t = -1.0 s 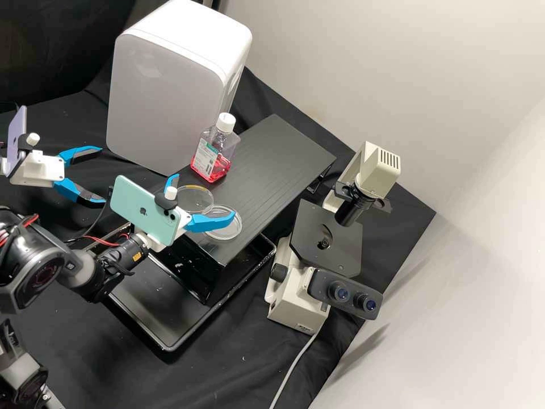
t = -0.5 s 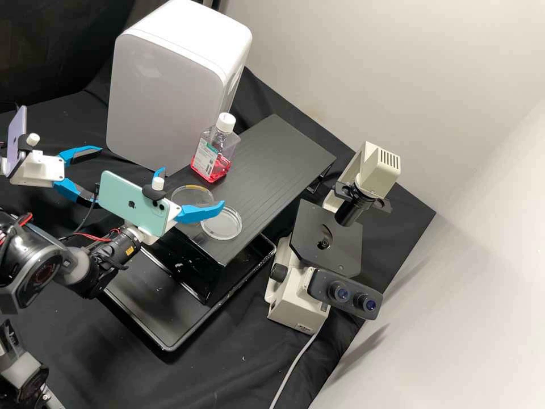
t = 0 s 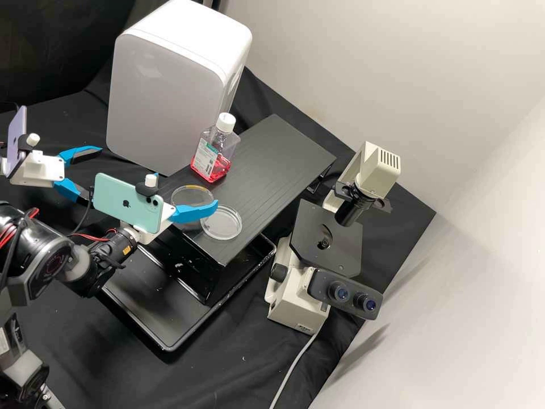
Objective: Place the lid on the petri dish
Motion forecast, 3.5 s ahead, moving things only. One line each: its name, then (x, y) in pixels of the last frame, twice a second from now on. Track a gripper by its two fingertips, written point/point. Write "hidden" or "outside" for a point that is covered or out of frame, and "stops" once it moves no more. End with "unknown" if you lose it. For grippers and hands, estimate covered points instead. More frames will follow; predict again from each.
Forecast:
clear petri dish lid: (192, 200) (192, 200) (192, 200) (193, 201) (198, 203) (206, 205) (208, 205) (211, 210)
robot's right gripper: (214, 204)/(155, 176) (221, 214)/(165, 184) (219, 214)/(188, 193) (220, 215)/(189, 194) (222, 216)/(191, 195) (232, 230)/(202, 206) (232, 242)/(204, 215) (238, 256)/(189, 207)

